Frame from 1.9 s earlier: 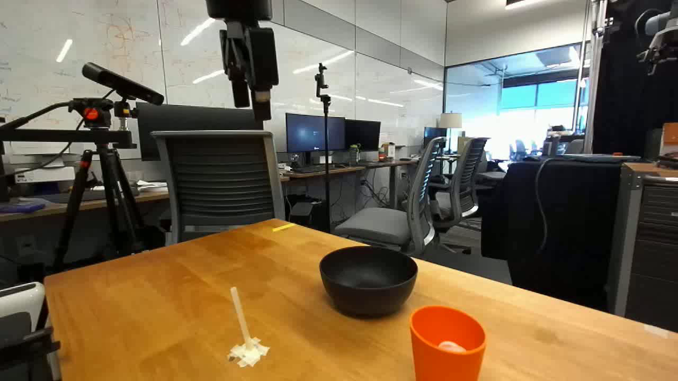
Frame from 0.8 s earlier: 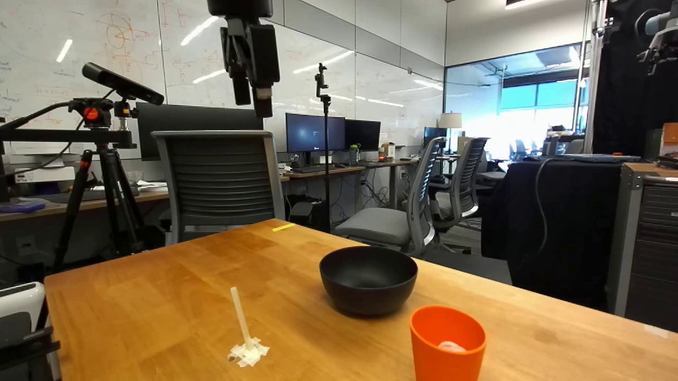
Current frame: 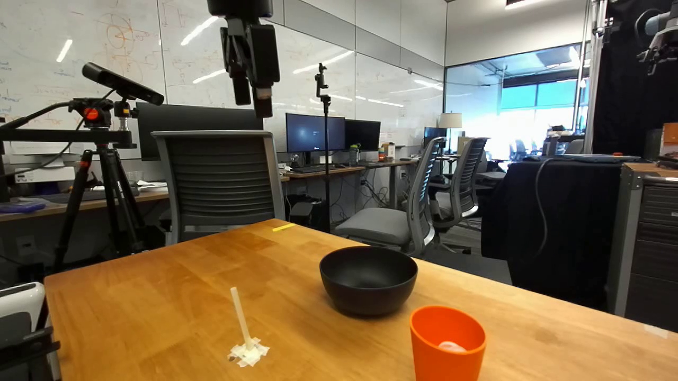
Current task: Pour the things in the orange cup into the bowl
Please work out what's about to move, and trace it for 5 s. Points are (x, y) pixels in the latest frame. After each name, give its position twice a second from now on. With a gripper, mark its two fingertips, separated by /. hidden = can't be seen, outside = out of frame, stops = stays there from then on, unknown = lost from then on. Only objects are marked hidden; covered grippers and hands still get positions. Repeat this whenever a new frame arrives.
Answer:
gripper: (265, 117)/(245, 106) (265, 117)/(245, 106) (265, 121)/(246, 109) (269, 125)/(250, 113) (286, 118)/(267, 107) (326, 110)/(307, 99) (372, 128)/(351, 113) (405, 160)/(382, 139) (436, 186)/(410, 161) (440, 218)/(415, 187) (439, 246)/(414, 211)

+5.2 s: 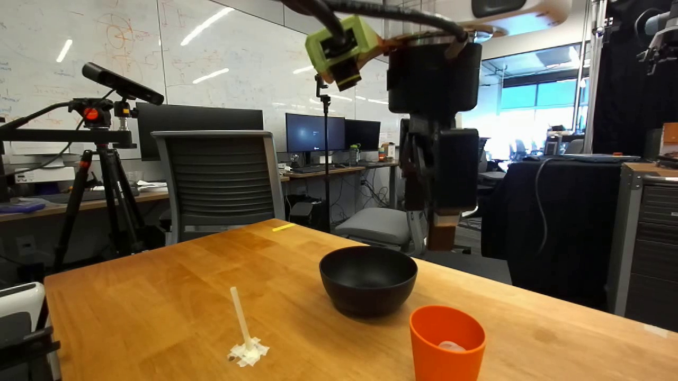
orange cup: (447, 350) (447, 350) (447, 350) (447, 350) (447, 350) (447, 350) (447, 350) (447, 350) (450, 349) (461, 345) (476, 341)
gripper: (441, 249)/(415, 213) (451, 255)/(424, 216) (454, 291)/(426, 243) (464, 333)/(434, 274) (471, 354)/(442, 290) (476, 380)/(447, 311) outside/(452, 318) outside/(458, 329) outside/(465, 353) (475, 365)/(473, 361) (491, 360)/(489, 356)

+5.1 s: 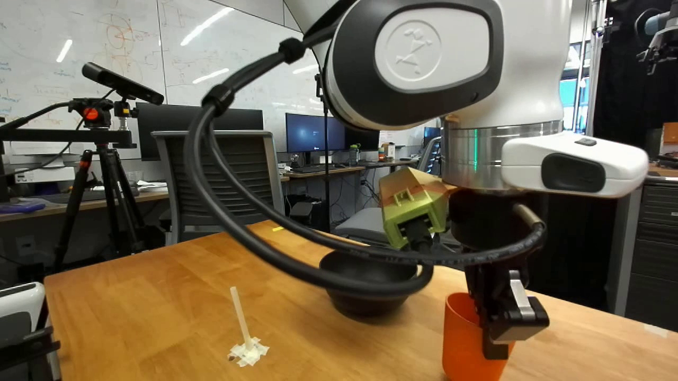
orange cup: (478, 341) (466, 319) (426, 288) (425, 269) (416, 251) (407, 233) (402, 219) (407, 213) (411, 209) (413, 212) (414, 215)
gripper: (494, 358)/(492, 354) (484, 326)/(482, 323) (445, 287)/(442, 285) (442, 266)/(439, 265) (417, 237)/(415, 236) (407, 214)/(405, 213) (408, 216)/(407, 215) (411, 208)/(409, 207) (421, 205)/(419, 204) (420, 209)/(418, 208) (419, 211)/(417, 210)

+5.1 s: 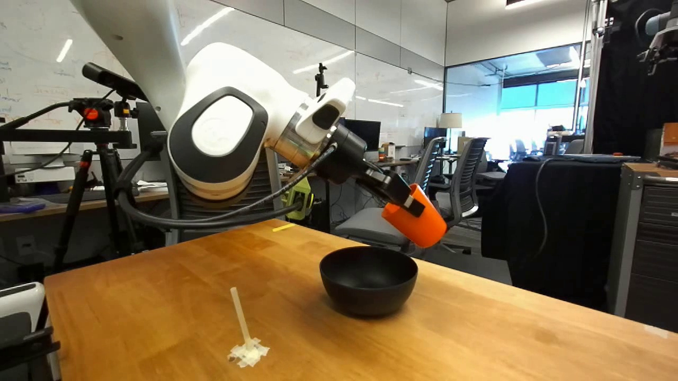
orange cup: (414, 216) (405, 217) (396, 218) (403, 219) (407, 215) (407, 208) stops
gripper: (418, 211)/(417, 211) (411, 209)/(410, 208) (396, 210)/(394, 210) (403, 213)/(402, 213) (409, 211)/(408, 211) (406, 200)/(404, 201) (407, 193)/(406, 194) (404, 194)/(403, 195) (407, 196)/(406, 197) (401, 197)/(400, 198) (403, 201)/(402, 202)

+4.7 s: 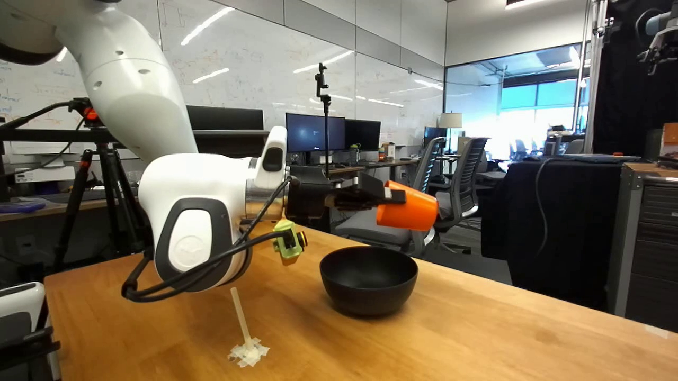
orange cup: (406, 207) (409, 207) (409, 203) (409, 199) (413, 197) (414, 197) (413, 196) (412, 196) (411, 192) (409, 188) (410, 184)
white bottle cap: hidden hidden (369, 237) (365, 269) (363, 287) (363, 287) (363, 287) (362, 287) (367, 285) stops
yellow bottle cap: hidden hidden hidden (390, 286) hidden hidden hidden hidden (354, 271) (360, 282) (358, 283)
gripper: (402, 198)/(400, 199) (403, 202)/(402, 203) (403, 193)/(402, 194) (401, 189)/(400, 190) (405, 188)/(404, 189) (406, 191)/(405, 192) (406, 194)/(405, 195) (403, 189)/(402, 190) (401, 184)/(400, 185) (399, 180)/(399, 181) (400, 175)/(399, 176)

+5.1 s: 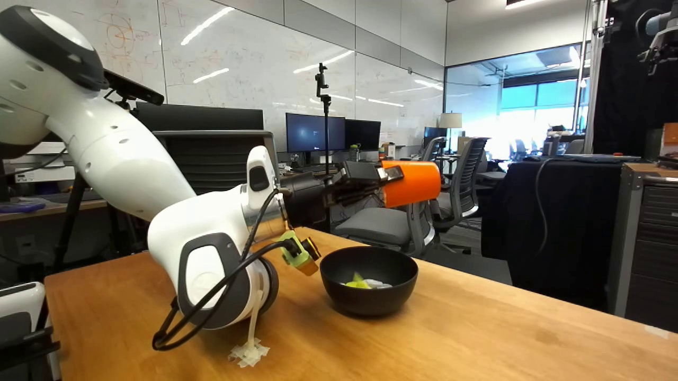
orange cup: (410, 183) (408, 178) (407, 166) (407, 152) (408, 161) (409, 170) (409, 173) (407, 164) (409, 155) (415, 150) (429, 156)
gripper: (400, 174)/(399, 175) (398, 169)/(397, 170) (396, 156)/(396, 158) (396, 136)/(396, 138) (399, 155)/(398, 157) (399, 167)/(398, 168) (398, 164)/(397, 165) (397, 155)/(396, 156) (397, 146)/(397, 147) (405, 141)/(404, 142) (423, 149)/(422, 150)

